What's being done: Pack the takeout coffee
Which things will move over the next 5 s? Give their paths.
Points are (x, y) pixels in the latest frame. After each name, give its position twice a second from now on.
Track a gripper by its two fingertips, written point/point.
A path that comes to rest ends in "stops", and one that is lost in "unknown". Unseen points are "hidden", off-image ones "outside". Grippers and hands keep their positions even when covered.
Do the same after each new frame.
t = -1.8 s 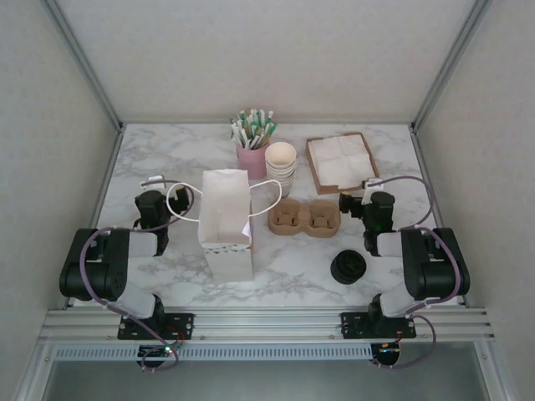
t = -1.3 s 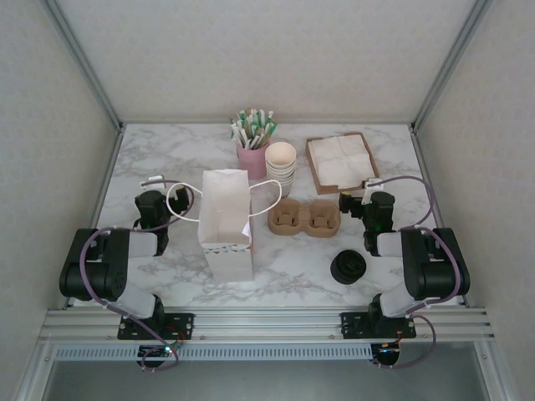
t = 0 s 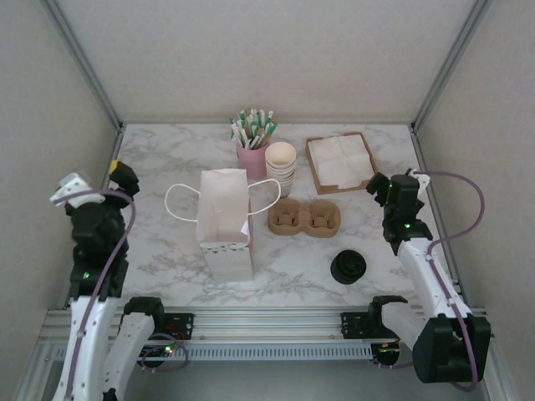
paper coffee cup: (280, 160) (280, 160) (280, 160) (280, 160) (280, 159) (279, 159) (278, 156) (293, 133) (320, 176) (319, 249) (302, 258)
robot's left gripper: (80, 190)/(109, 166) (114, 203)/(135, 188) (128, 202)/(142, 192) (131, 205)/(145, 195) stops
robot's right gripper: (382, 177)/(407, 196) (370, 152)/(381, 161) (302, 159)/(310, 162) (297, 156)/(304, 159) (294, 151)/(301, 154) (292, 154)/(294, 155) (294, 152)/(294, 152) (304, 127)/(304, 127) (349, 167)/(349, 167) (338, 247)/(338, 247) (317, 251)/(317, 251)

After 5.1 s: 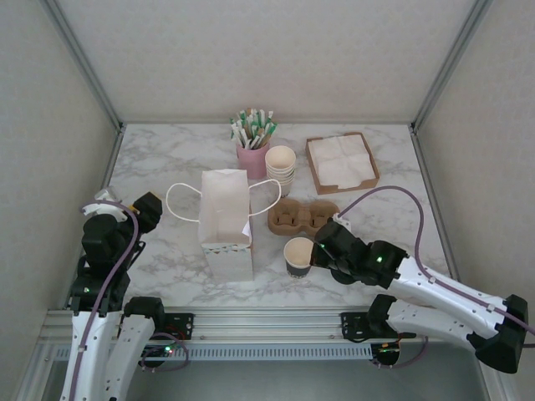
robot's right gripper: (316, 250)/(316, 250) (316, 253)/(317, 254) (318, 253)/(328, 256) (343, 248)/(372, 259) (339, 252)/(370, 264) (339, 255)/(370, 267) (338, 257)/(365, 268) (339, 257)/(364, 268) (340, 259)/(364, 269) (341, 258)/(364, 268) (342, 252)/(365, 260)

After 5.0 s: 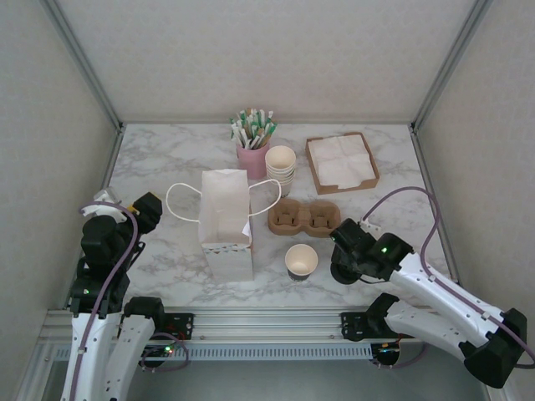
black cup lid: (349, 258) (323, 249) (309, 255) (301, 259) stops
robot's right gripper: (342, 252)/(365, 260) (315, 247)/(340, 249) (297, 257)/(322, 254) (293, 258)/(318, 255) (292, 261)/(316, 258) stops

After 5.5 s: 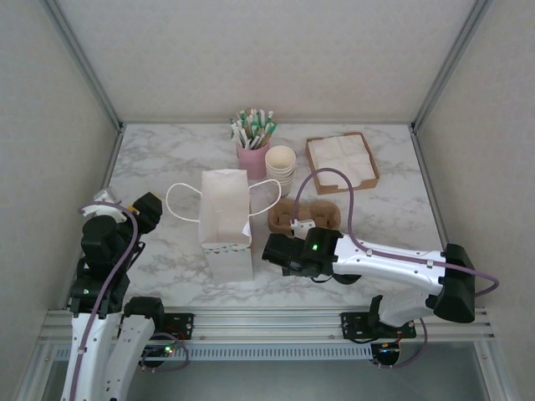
robot's right gripper: (292, 261)/(319, 257) (292, 257)/(322, 254) (290, 249)/(321, 253) (290, 250)/(317, 254) (291, 252)/(315, 256) (292, 254)/(316, 257) (293, 259)/(316, 254) (296, 262)/(322, 254) (295, 256)/(324, 252) (296, 254)/(325, 262) (292, 243)/(320, 243)

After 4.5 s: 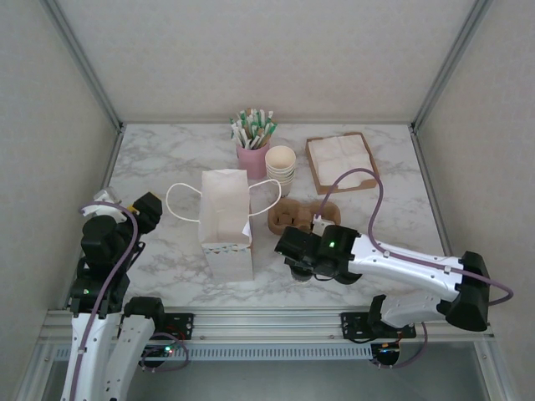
robot's right gripper: (296, 254)/(325, 262) (291, 243)/(320, 243) (299, 263)/(323, 238) (310, 270)/(312, 241) (306, 274)/(303, 247) (305, 273)/(302, 245) (305, 272)/(302, 245) (305, 271)/(303, 247) stops

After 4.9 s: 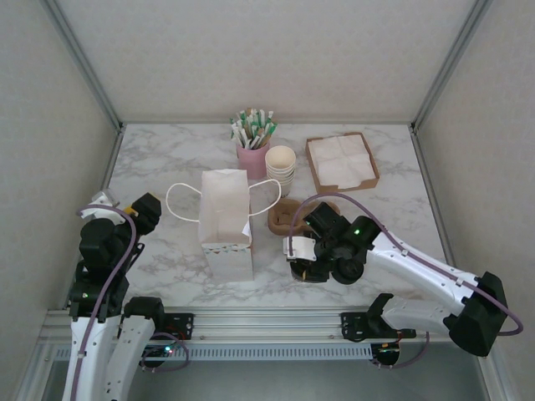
robot's right gripper: (305, 274)/(305, 248) (304, 272)/(305, 245) (297, 243)/(312, 215) (299, 211)/(329, 205) (299, 213)/(324, 212) (296, 216)/(318, 215) (297, 213)/(315, 213) (296, 211)/(315, 211) (296, 217)/(313, 217) (299, 215)/(313, 215) (299, 212)/(314, 212)

